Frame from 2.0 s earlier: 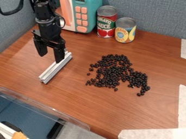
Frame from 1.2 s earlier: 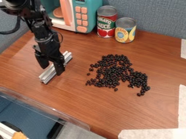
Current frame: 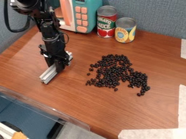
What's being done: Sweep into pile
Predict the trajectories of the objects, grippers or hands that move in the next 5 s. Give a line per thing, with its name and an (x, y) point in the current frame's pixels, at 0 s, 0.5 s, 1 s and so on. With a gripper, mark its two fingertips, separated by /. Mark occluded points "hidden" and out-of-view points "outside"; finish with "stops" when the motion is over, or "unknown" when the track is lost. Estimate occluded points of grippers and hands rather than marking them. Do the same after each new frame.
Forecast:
silver metal bar: (56, 67) (57, 57) (66, 47) (83, 51) (99, 56) (112, 62) (117, 68) (106, 55) (84, 66) (80, 70) (89, 73)
pile of black beans: (118, 73) (118, 73) (118, 73) (118, 74) (118, 74) (121, 75) (126, 79) stops
black robot gripper: (53, 67)/(60, 71) (53, 57)/(61, 61) (62, 47)/(69, 51) (78, 52)/(86, 56) (95, 56)/(102, 60) (107, 64)/(114, 68) (112, 69)/(120, 73) (101, 56)/(108, 60) (79, 66)/(87, 70) (76, 71)/(84, 74) (85, 75)/(94, 78)

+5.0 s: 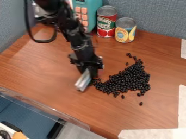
silver metal bar: (89, 73) (105, 77) (108, 75) (101, 64) (93, 53) (103, 49) (106, 48) (120, 54) (125, 56) (132, 69) (124, 68)
pile of black beans: (128, 80) (129, 81) (131, 83) (132, 83) (132, 83) (132, 83) (132, 83) (132, 83) (132, 83) (133, 86) (133, 87)
black robot gripper: (85, 75)/(94, 78) (100, 80)/(109, 82) (103, 77)/(112, 80) (96, 65)/(104, 69) (89, 54)/(96, 57) (99, 48)/(104, 53) (103, 47)/(108, 52) (118, 54)/(122, 59) (123, 57)/(127, 62) (128, 70)/(132, 76) (121, 68)/(126, 74)

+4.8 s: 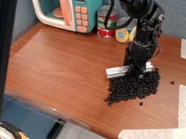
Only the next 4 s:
silver metal bar: (129, 71) (117, 63) (111, 64) (113, 77) (116, 90) (108, 82) (100, 74) (81, 77) (77, 80)
pile of black beans: (133, 87) (133, 87) (134, 87) (136, 88) (138, 89) (140, 89) (142, 88) stops
black robot gripper: (126, 71)/(130, 77) (114, 63)/(120, 68) (107, 64)/(115, 68) (109, 79)/(118, 82) (110, 94)/(122, 96) (103, 87)/(114, 89) (95, 80)/(106, 81) (75, 78)/(84, 81) (71, 78)/(83, 81)

